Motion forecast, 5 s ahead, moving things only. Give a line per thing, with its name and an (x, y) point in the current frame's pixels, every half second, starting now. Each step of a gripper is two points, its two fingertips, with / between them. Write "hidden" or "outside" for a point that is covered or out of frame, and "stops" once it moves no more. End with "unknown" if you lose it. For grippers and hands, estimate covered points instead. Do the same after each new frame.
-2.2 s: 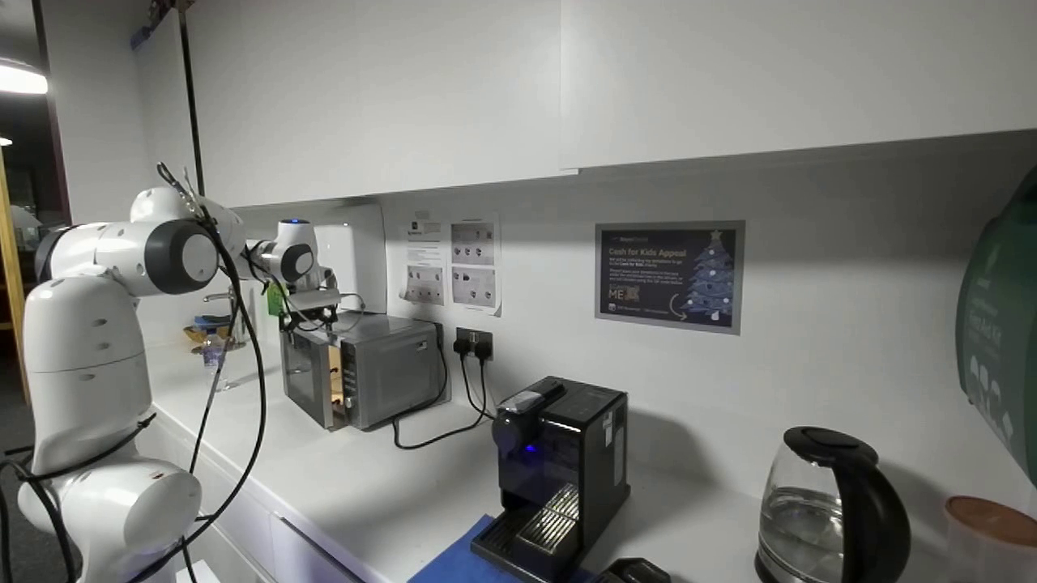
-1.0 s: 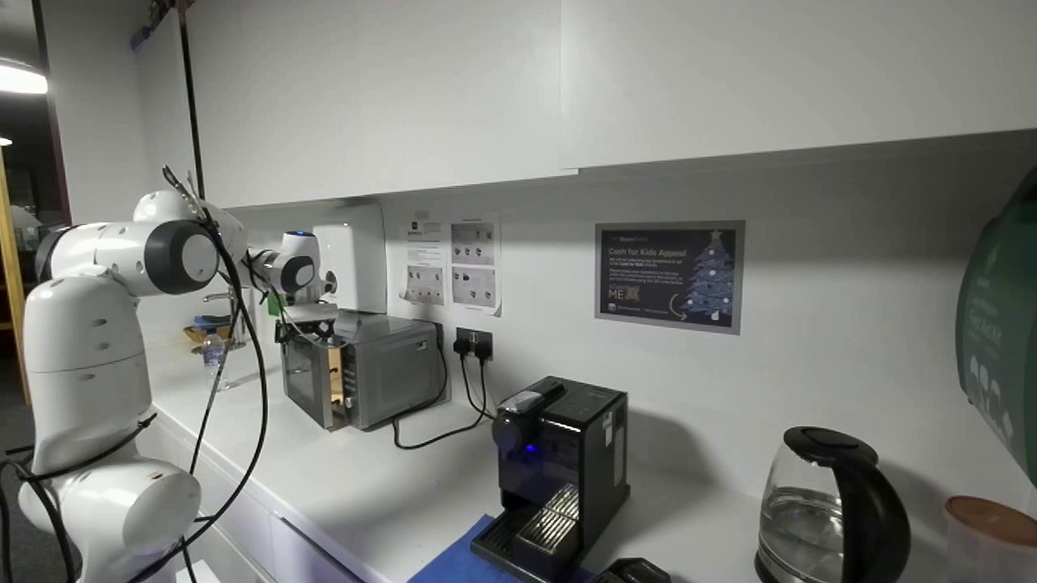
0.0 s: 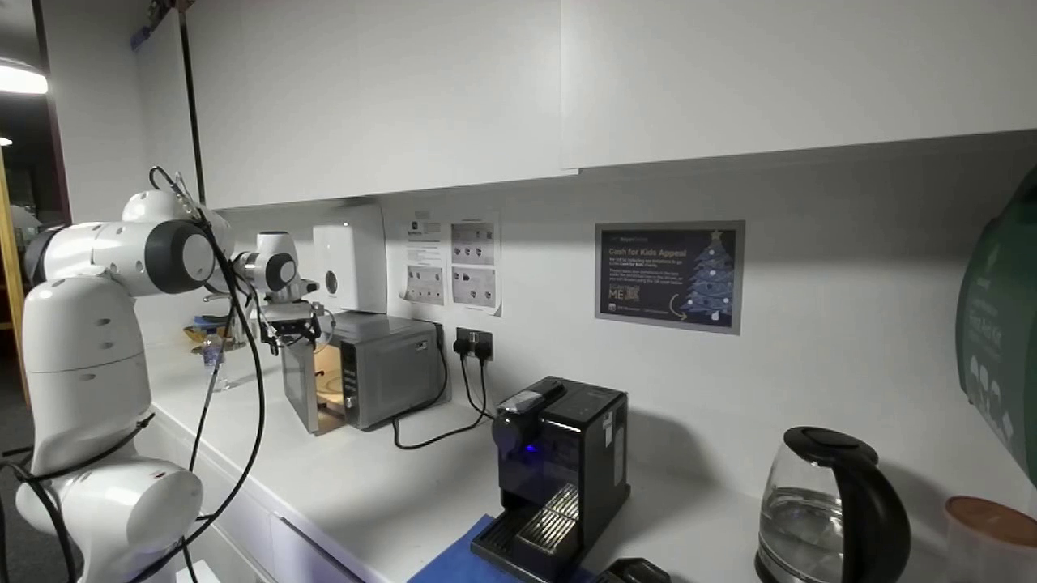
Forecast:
microwave door: (298, 376) (294, 377) (290, 379) (285, 380) (280, 381) (274, 381) (265, 382) (251, 382) (237, 379) (226, 376) (237, 381)
gripper: (313, 352)/(280, 355) (304, 353)/(272, 356) (298, 352)/(268, 356) (293, 353)/(265, 357) (286, 352)/(260, 353) (281, 346)/(254, 346) (278, 347)/(252, 346) (272, 341)/(246, 339) (268, 335)/(241, 332) (263, 331)/(235, 328) (266, 317)/(237, 314)

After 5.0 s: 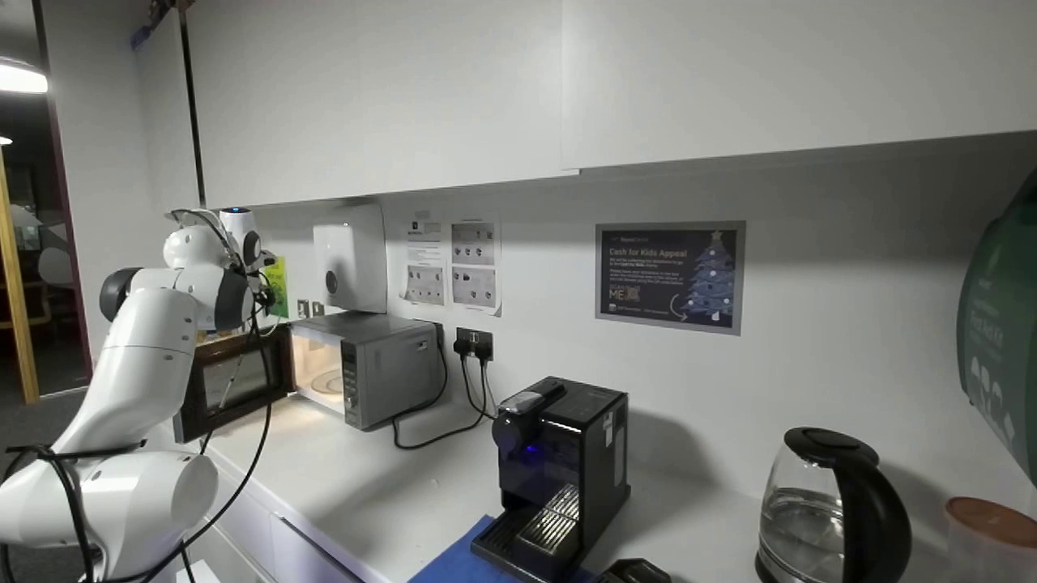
microwave door: (237, 381) (249, 382) (254, 382) (259, 382) (261, 382) (261, 382) (260, 382) (254, 382) (248, 382) (242, 381) (235, 379)
gripper: (266, 317)/(237, 314) (273, 320)/(243, 320) (306, 304)/(281, 309) (302, 314)/(278, 320) (296, 324)/(272, 332) (298, 336)/(272, 344) (304, 344)/(278, 350) (303, 343)/(277, 345) (296, 342)/(269, 341) (290, 341)/(261, 337) (289, 339)/(261, 335)

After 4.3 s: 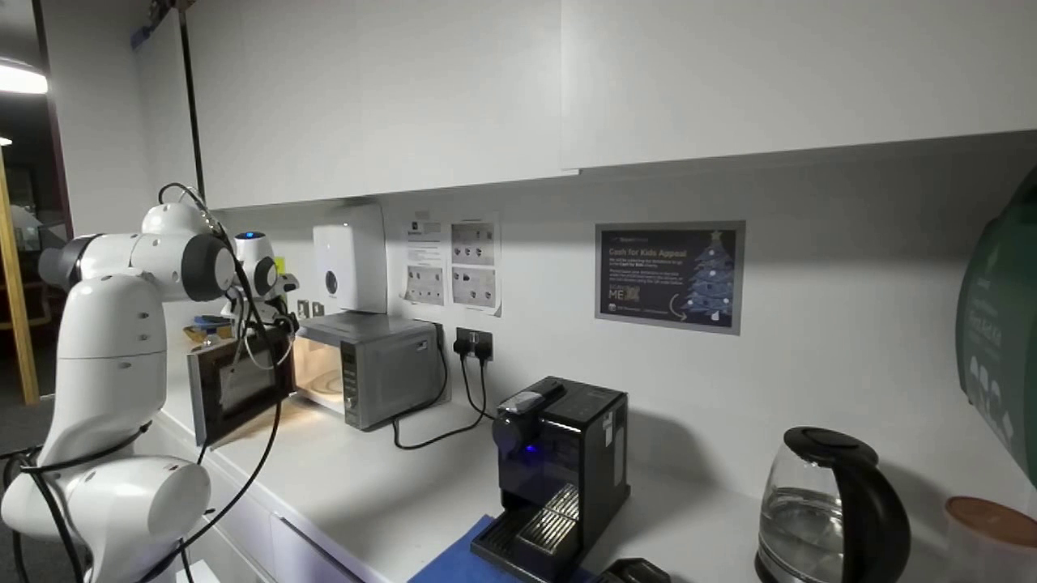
gripper: (292, 342)/(264, 339) (290, 339)/(261, 335) (287, 341)/(258, 335) (286, 341)/(257, 336) (280, 328)/(248, 324) (273, 309)/(239, 307) (262, 293)/(227, 294) (254, 264)/(221, 270) (245, 250)/(214, 256) stops

